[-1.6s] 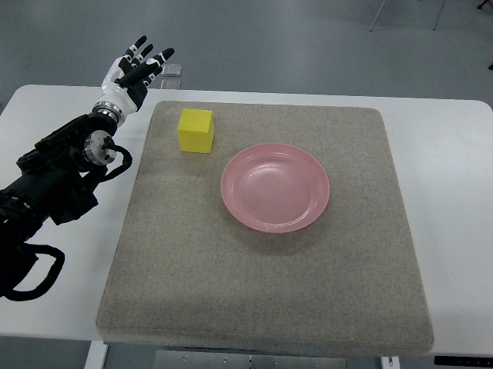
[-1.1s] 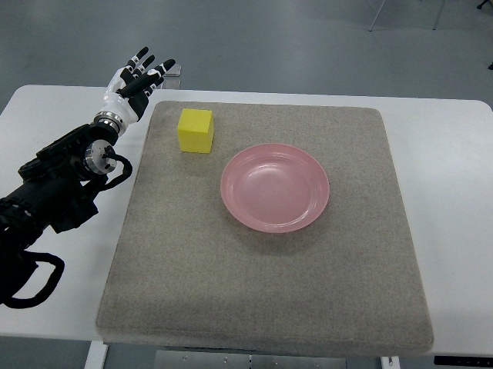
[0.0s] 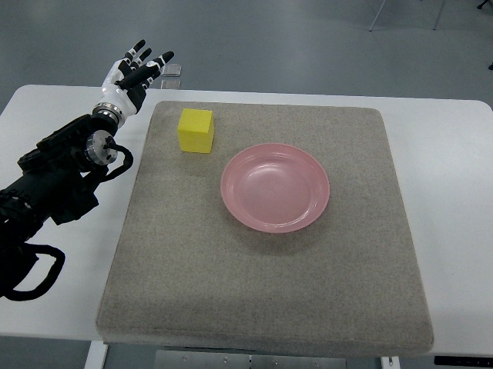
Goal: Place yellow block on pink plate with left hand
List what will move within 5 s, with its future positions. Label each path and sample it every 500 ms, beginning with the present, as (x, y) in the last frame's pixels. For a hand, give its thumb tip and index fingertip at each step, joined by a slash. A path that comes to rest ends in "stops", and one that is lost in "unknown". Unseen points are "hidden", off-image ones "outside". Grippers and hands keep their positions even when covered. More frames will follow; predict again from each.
yellow block: (196, 131) (196, 131) (196, 131) (196, 131) (196, 131) (196, 131) (196, 131) (196, 131) (194, 133) (192, 133) (224, 131)
black and white robot hand: (172, 54)/(143, 42) (177, 56)/(149, 36) (182, 57)/(155, 30) (198, 88)/(189, 43) (198, 119)/(213, 68) (192, 134)/(221, 86) (186, 143)/(219, 98) (186, 149)/(220, 106) (187, 154)/(217, 120) (192, 143)/(210, 123) (224, 141)/(243, 122)

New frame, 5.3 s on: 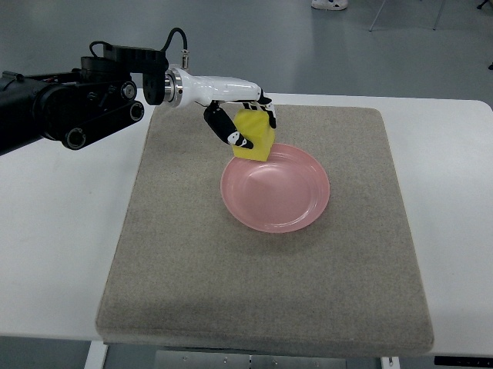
yellow block: (253, 135) (274, 169) (275, 174) (276, 179) stops
black and white robot hand: (252, 147)/(274, 127) (270, 182)/(296, 166) (265, 187)/(303, 163) (261, 192)/(309, 160) (232, 173)/(276, 133) (188, 138)/(219, 91) (149, 107)/(166, 52) (148, 93)/(135, 42) (154, 84)/(127, 49) (153, 67)/(125, 42) (133, 38)/(108, 30)

